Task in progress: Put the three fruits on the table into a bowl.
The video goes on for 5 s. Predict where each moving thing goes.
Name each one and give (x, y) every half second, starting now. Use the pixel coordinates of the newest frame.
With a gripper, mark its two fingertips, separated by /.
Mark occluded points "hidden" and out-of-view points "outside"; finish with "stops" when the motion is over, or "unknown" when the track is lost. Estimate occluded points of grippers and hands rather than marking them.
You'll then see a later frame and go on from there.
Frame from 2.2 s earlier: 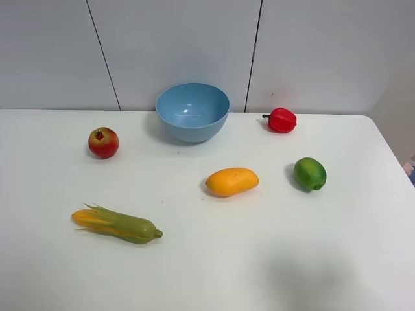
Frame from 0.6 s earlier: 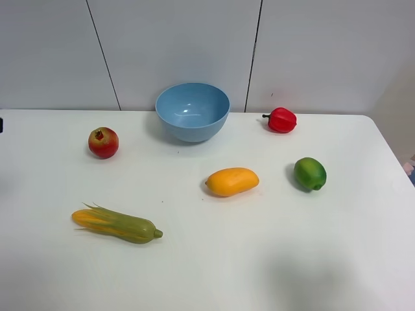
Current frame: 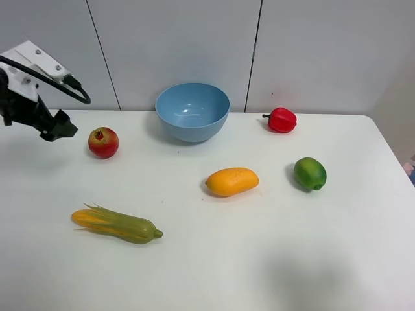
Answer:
red pomegranate: (104, 143) (104, 143) (104, 143) (104, 143) (104, 143) (105, 143) (130, 113) (177, 64) (191, 94) (190, 107) (189, 114)
left gripper: (51, 140)/(75, 132) (81, 138)/(104, 134) (94, 139)/(113, 138) (100, 148)/(115, 147) (106, 152)/(120, 151) (110, 151)/(123, 151) (133, 126)/(147, 126) (180, 83)/(196, 79) (194, 109)/(207, 106) (191, 99)/(202, 97) (179, 68)/(190, 68)

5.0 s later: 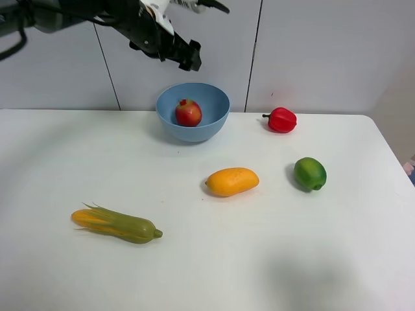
red pomegranate: (188, 113) (201, 120) (195, 110) (197, 114) (200, 118) stops
left gripper: (185, 69)/(197, 69) (99, 48)/(112, 52) outside outside outside outside outside outside outside outside outside

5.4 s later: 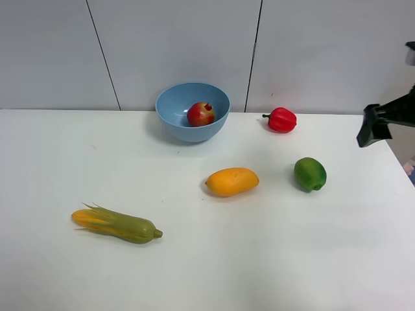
green lime: (310, 174) (310, 174) (310, 174) (310, 174) (308, 176) (268, 82) (210, 88) (191, 100) (185, 111) (180, 121) (180, 121)
right gripper: (361, 145)/(414, 136) (319, 159)/(365, 151) (299, 170)/(341, 162) (288, 179)/(325, 172) (293, 185)/(321, 177) (250, 90)/(287, 83) (196, 100)/(227, 91) (189, 109)/(215, 100) (197, 117)/(219, 107) (206, 128)/(225, 117) (224, 154)/(237, 139)

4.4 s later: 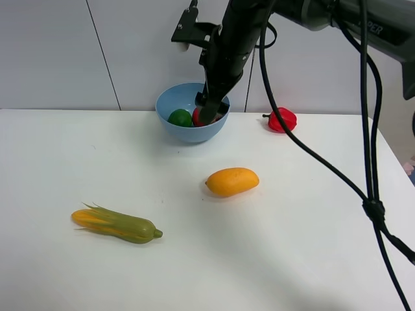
orange-yellow mango: (232, 182) (232, 182) (232, 182) (232, 182) (232, 182) (230, 173) (219, 129) (210, 96) (206, 92) (204, 109) (200, 123)
right gripper: (203, 123)/(222, 113) (220, 149)/(234, 135) (238, 175)/(246, 156) (246, 194)/(249, 172) (239, 204)/(238, 178) (231, 198)/(233, 173) (206, 151)/(222, 132) (194, 108)/(217, 99) (189, 96)/(218, 88) (195, 103)/(229, 89) (211, 98)/(250, 77)

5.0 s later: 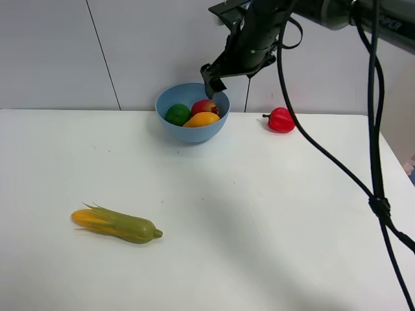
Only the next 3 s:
right gripper: (211, 98)/(250, 77) (266, 98)/(311, 76) (387, 111)/(414, 97) outside outside outside outside

